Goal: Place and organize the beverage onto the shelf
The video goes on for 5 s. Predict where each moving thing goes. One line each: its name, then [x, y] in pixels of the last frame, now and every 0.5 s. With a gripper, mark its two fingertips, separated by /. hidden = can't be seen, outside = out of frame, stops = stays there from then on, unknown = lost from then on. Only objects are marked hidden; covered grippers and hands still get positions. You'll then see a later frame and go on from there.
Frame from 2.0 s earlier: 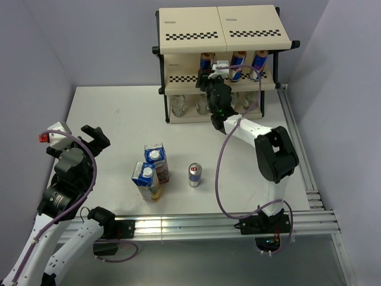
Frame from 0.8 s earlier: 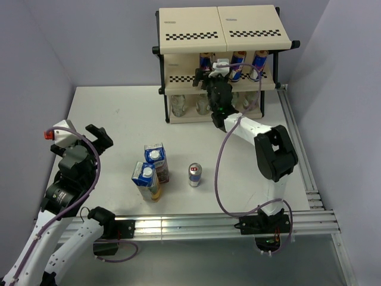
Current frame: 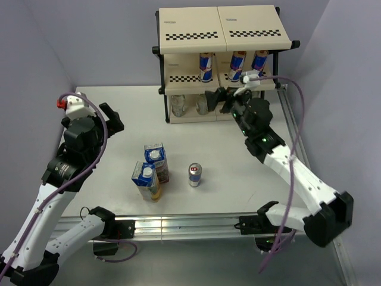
blue and silver Red Bull can: [195, 175] [195, 175] [195, 175] [196, 171] [204, 152] [220, 138] [225, 130] [225, 126] [225, 125] [225, 124] [223, 121]
robot's left gripper: [93, 122]/[116, 113] [112, 116]/[135, 113] [112, 117]/[136, 116] [113, 119]/[136, 118] [131, 107]/[152, 108] [180, 120]/[199, 132] [207, 126]/[222, 144] [217, 122]/[232, 140] [221, 122]/[230, 131] [221, 121]/[230, 131] [218, 118]/[229, 127]
robot's right gripper: [206, 91]/[227, 88] [189, 167]/[202, 150] [188, 174]/[201, 159] [190, 173]/[198, 164] [196, 154]/[207, 146] [221, 131]/[235, 128] [222, 119]/[237, 116] [220, 115]/[235, 112] [218, 117]/[233, 113] [217, 116]/[231, 112] [209, 113]/[226, 108]

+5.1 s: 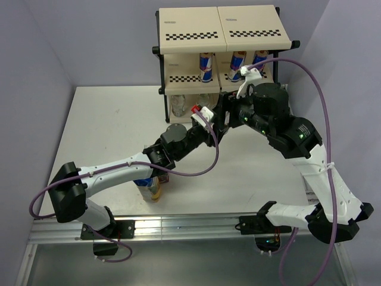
blue and silver Red Bull can: [223, 120] [211, 107] [202, 95] [193, 86] [185, 76] [184, 70] stops
robot's left gripper: [218, 117]/[228, 126] [208, 110]/[220, 117] [183, 85]/[195, 88] [177, 83]/[189, 85] [179, 79]/[191, 80] [179, 74]/[191, 75] [177, 72]/[189, 72] [175, 72]/[191, 72] [170, 77]/[191, 77] [157, 79]/[180, 75] [127, 119]/[151, 112]
robot's right gripper: [208, 112]/[226, 107] [223, 102]/[248, 100] [237, 105]/[264, 105] [242, 111]/[267, 111] [237, 117]/[261, 115] [234, 121]/[256, 117] [234, 122]/[256, 117] [233, 123]/[255, 118] [232, 123]/[253, 118] [223, 128]/[242, 120] [208, 128]/[227, 122]

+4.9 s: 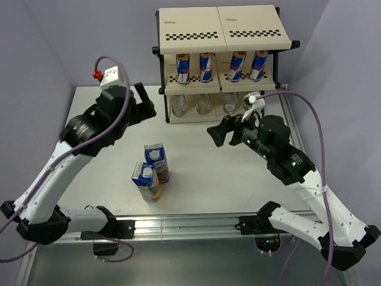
yellow pineapple juice carton: [148, 182] [148, 182] [148, 182] [137, 179] [114, 150] [127, 114] [159, 111] [172, 115] [186, 118] [194, 121] [194, 122]
robot's left gripper: [129, 112]/[153, 104] [129, 169]/[153, 170] [132, 172]/[154, 174] [127, 170]/[143, 172] [98, 146]/[117, 146] [117, 101]/[134, 102] [147, 98]/[161, 100] [170, 98]/[181, 99] [176, 102]/[185, 104] stops
robot's right gripper: [208, 127]/[228, 121] [211, 131]/[231, 123] [210, 133]/[230, 125] [202, 136]/[219, 126] [183, 138]/[195, 124] [176, 125]/[186, 107] [179, 115]/[192, 96] [188, 130]/[200, 111] [190, 129]/[202, 111] [190, 131]/[201, 114] [190, 134]/[201, 117]

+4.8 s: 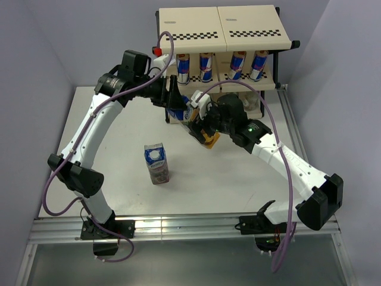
yellow pineapple juice carton: [194, 122] [193, 122] [193, 122] [194, 121] [198, 123] [214, 103] [238, 65] [262, 27] [261, 13] [260, 12] [259, 11]
robot's left gripper: [178, 104]/[187, 106] [177, 104]/[186, 106] [177, 104]/[186, 106] [179, 103]/[188, 106] [179, 84]/[193, 90] [120, 60]/[144, 55] [112, 116]/[135, 113] [109, 126]/[133, 123] stops
robot's right gripper: [190, 132]/[201, 116] [194, 140]/[205, 123] [191, 140]/[204, 122] [187, 132]/[199, 117] [191, 131]/[200, 120] [207, 114]/[219, 106] [253, 37]/[270, 37] outside [255, 0]/outside outside [251, 0]/outside

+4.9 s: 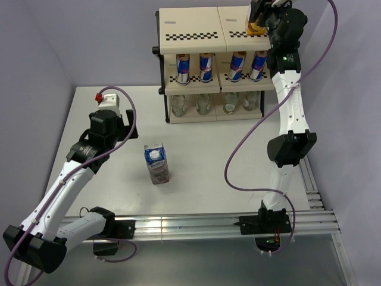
robot's left gripper: [111, 127]/[134, 125] [112, 127]/[135, 125] [113, 127]/[136, 126] [115, 128]/[137, 126] [116, 128]/[138, 126] [116, 128]/[138, 127] [116, 128]/[138, 127] [110, 128]/[133, 124] [103, 127]/[126, 121] [90, 127]/[112, 117] [87, 128]/[110, 118]
robot's right gripper: outside [249, 2]/[269, 0] [248, 4]/[264, 3] [247, 5]/[263, 4] [245, 8]/[263, 6] [244, 11]/[262, 9] [241, 18]/[262, 16] [243, 21]/[264, 20] [248, 23]/[270, 22] [217, 67]/[237, 59] [167, 164]/[174, 143]

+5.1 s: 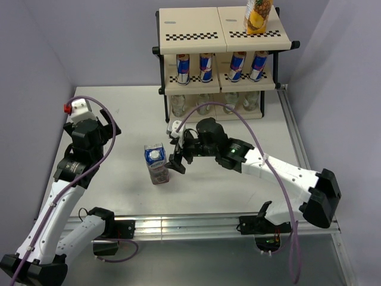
purple grape juice carton: [157, 163] [157, 163] [177, 151] [197, 139] [218, 128] [219, 132] [221, 136] [225, 133] [219, 110] [207, 72] [194, 33]
robot's left gripper: [89, 128]/[112, 119] [92, 128]/[115, 120] [94, 127]/[117, 120] [110, 124]/[131, 120] [171, 132]/[188, 140] [206, 134]/[220, 151] [216, 132]/[230, 148] [220, 135]/[229, 145] [217, 128]/[227, 137] [206, 117]/[218, 126] [191, 45]/[208, 51]
robot's right gripper: [164, 165]/[170, 143] [158, 161]/[157, 139] [156, 163]/[154, 148] [167, 152]/[172, 140] [211, 115]/[224, 110] [215, 122]/[229, 117] [214, 122]/[229, 116] [216, 121]/[231, 114] [222, 105]/[247, 96] [249, 94]/[277, 93] [236, 118]/[260, 118]

